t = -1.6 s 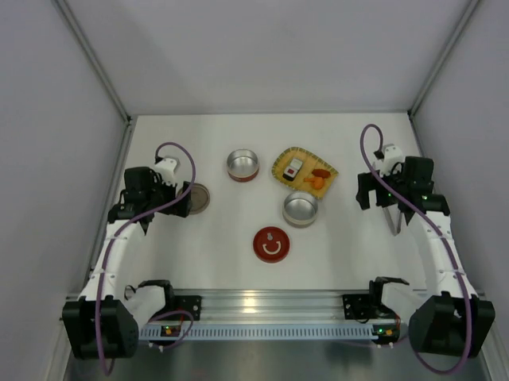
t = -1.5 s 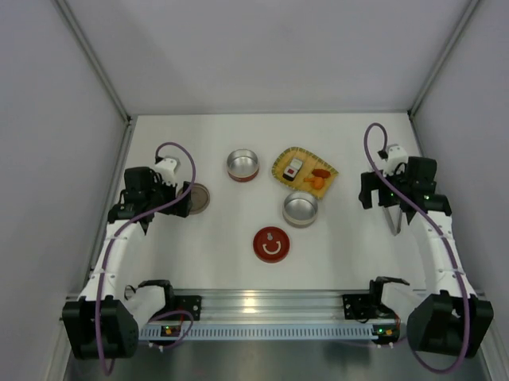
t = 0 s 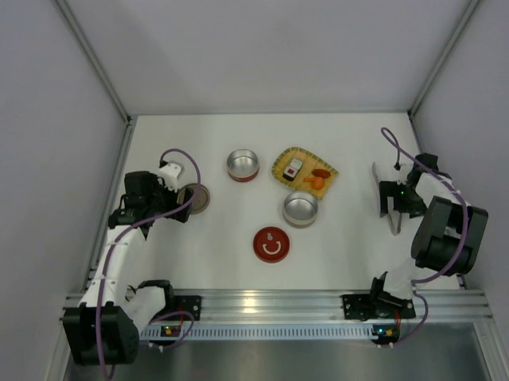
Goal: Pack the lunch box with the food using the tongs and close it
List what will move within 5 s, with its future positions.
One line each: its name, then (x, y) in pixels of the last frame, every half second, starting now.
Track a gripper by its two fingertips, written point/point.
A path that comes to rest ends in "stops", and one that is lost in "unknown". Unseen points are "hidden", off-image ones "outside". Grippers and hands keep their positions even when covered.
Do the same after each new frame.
metal tongs: (391, 198) (392, 197) (392, 197) (393, 191) (382, 180) (369, 171) (353, 172) (335, 177) (327, 177) (326, 175) (335, 176)
robot's right gripper: (382, 216)/(409, 217) (380, 210)/(406, 212) (382, 203)/(403, 206) (385, 199)/(396, 200) (385, 180)/(393, 181) (370, 173)/(382, 171) (352, 179)/(363, 173) (337, 186)/(346, 178) (327, 183)/(337, 177) (325, 177)/(338, 174) (332, 182)/(342, 179)

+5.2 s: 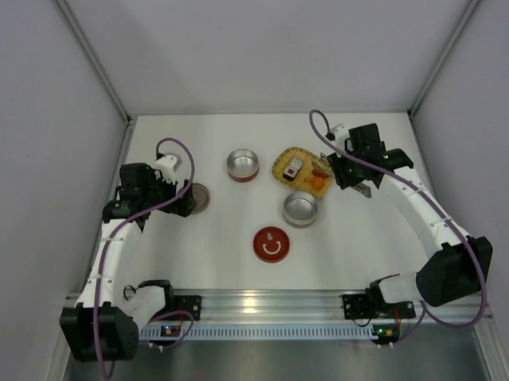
metal tongs: (342, 176) (353, 177) (357, 179) (357, 180) (355, 178) (352, 175) (350, 180) (348, 185) (343, 187) stops
robot's right gripper: (338, 182)/(348, 176) (358, 184)/(368, 176) (357, 185)/(364, 178) (356, 187)/(362, 180) (356, 184)/(358, 181) (352, 182)/(356, 176) (348, 187)/(355, 180) (343, 193)/(354, 186) (338, 195)/(348, 189) (340, 197)/(346, 193) (339, 196)/(345, 194)

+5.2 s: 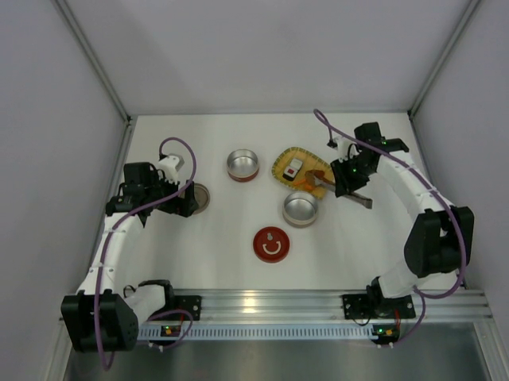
metal tongs: (340, 190) (346, 182) (345, 172) (345, 167) (348, 178) (345, 196) (340, 210) (336, 208) (339, 193) (342, 182) (343, 173)
orange fried food piece: (309, 184) (314, 181) (315, 171) (312, 163) (312, 174) (307, 195) (303, 213) stops
robot's right gripper: (338, 195)/(343, 192) (345, 186)/(351, 184) (345, 178)/(350, 176) (345, 172)/(351, 170) (348, 182)/(353, 179) (344, 205)/(348, 201) (341, 215)/(345, 211) (337, 218)/(345, 210) (337, 200)/(346, 193) (342, 188)/(349, 181) (342, 180)/(348, 171)

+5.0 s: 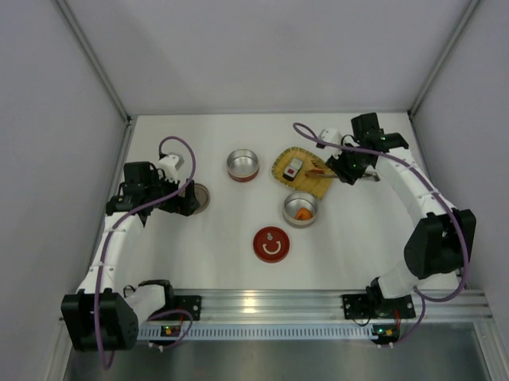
metal tongs: (343, 172) (343, 172) (342, 174) (341, 170) (342, 168) (346, 188) (341, 203) (338, 208) (334, 202) (325, 184) (317, 177)
red-brown sausage: (315, 174) (315, 174) (313, 173) (313, 169) (312, 164) (309, 182) (303, 203) (301, 214) stops
robot's right gripper: (342, 180)/(348, 171) (342, 181)/(348, 171) (344, 180)/(347, 174) (343, 175)/(346, 171) (345, 172)/(347, 168) (349, 190)/(351, 186) (342, 208)/(344, 204) (339, 216)/(343, 208) (334, 208)/(339, 200) (326, 183)/(333, 178) (316, 184)/(325, 180)

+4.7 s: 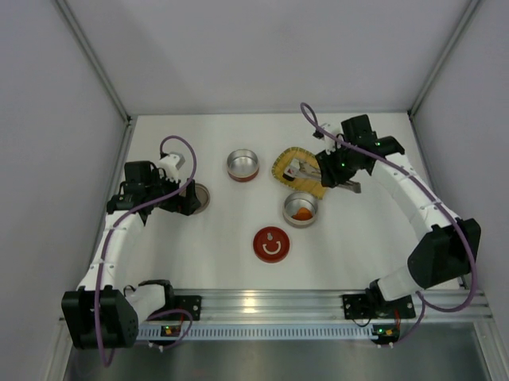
metal tongs: (321, 176) (315, 177) (309, 177) (304, 176) (302, 176) (302, 177) (302, 174) (302, 168) (302, 162) (285, 161) (265, 163)
sushi piece with red centre: (290, 173) (290, 173) (290, 173) (290, 173) (290, 173) (291, 171) (291, 166) (288, 160) (286, 154) (267, 156) (243, 161)
robot's right gripper: (323, 184)/(331, 178) (314, 185)/(324, 182) (308, 182)/(320, 181) (299, 181)/(314, 180) (297, 183)/(311, 182) (296, 184)/(309, 183) (299, 183)/(308, 183) (304, 181)/(313, 180) (306, 174)/(315, 171) (283, 165)/(290, 161) (264, 169)/(271, 165)

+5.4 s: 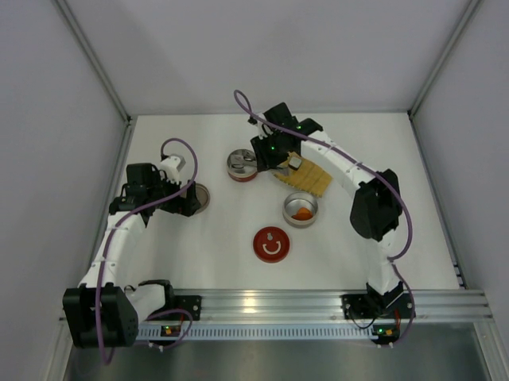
metal tongs: (258, 164) (255, 166) (254, 166) (254, 167) (253, 167) (255, 162) (286, 147) (317, 152) (330, 162) (327, 164) (322, 161)
robot's right gripper: (259, 170)/(266, 166) (255, 172)/(262, 168) (254, 173)/(261, 170) (253, 174)/(262, 170) (252, 174)/(262, 170) (256, 166)/(265, 162) (274, 156)/(282, 151) (331, 164)/(338, 156) (331, 172)/(338, 164) (328, 172)/(334, 164) (321, 168)/(327, 160)

